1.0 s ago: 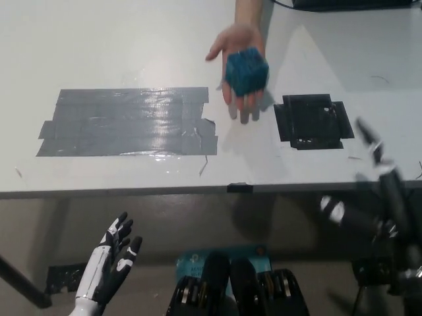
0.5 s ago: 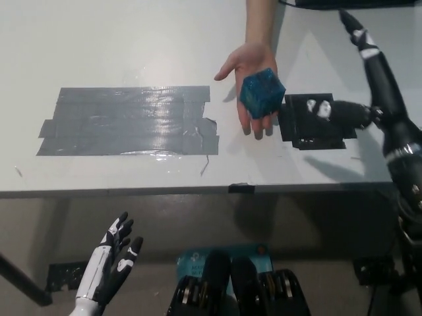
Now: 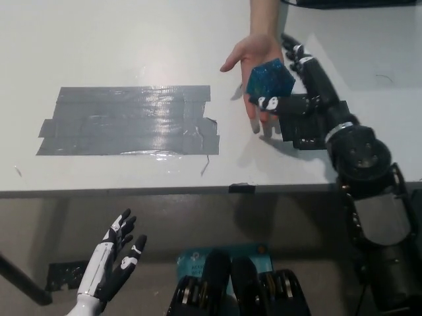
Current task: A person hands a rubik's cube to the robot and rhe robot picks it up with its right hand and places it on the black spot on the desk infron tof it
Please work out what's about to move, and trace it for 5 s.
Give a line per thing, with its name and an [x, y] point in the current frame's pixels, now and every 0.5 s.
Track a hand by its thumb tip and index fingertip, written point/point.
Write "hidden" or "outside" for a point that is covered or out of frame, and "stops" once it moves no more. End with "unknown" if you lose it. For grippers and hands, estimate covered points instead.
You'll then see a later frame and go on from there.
blue cube: [270, 82] [264, 85] [275, 82] [274, 83] [269, 90] [274, 75] hidden [326, 83] [309, 107] [298, 113] [298, 113]
human hand: [222, 70]/[255, 130] [216, 67]/[247, 128] [228, 67]/[255, 118] [226, 66]/[253, 120] [219, 65]/[247, 121] [229, 61]/[261, 119] outside outside outside outside outside
right robot hand: [249, 99]/[283, 35] [239, 105]/[272, 45] [250, 101]/[283, 41] [249, 99]/[280, 42] [255, 93]/[276, 57] [262, 77]/[278, 44] outside [312, 86]/[336, 43] [297, 112]/[311, 68] [303, 46]/[338, 10] [324, 3]/[369, 0]

